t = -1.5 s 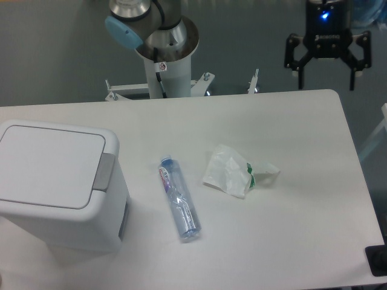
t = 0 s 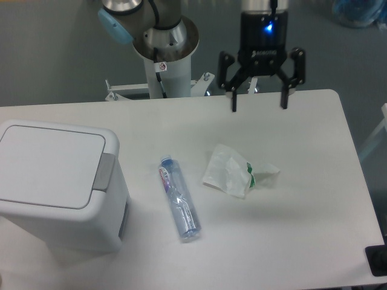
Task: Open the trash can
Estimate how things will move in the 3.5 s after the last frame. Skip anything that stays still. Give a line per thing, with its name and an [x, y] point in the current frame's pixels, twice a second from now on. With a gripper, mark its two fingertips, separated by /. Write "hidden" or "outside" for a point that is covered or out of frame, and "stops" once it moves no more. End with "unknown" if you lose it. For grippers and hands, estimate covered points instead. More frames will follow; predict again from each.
white trash can lid: [50, 167] [50, 167] [50, 167] [50, 167] [50, 167] [47, 165] [25, 150] [5, 140]
gripper: [282, 107]/[235, 110] [238, 150]/[193, 153] [193, 175]/[147, 174] [171, 179]/[124, 176] [156, 186]/[110, 181] [155, 187]/[110, 182] [155, 187]/[109, 182] [158, 182]/[110, 177]

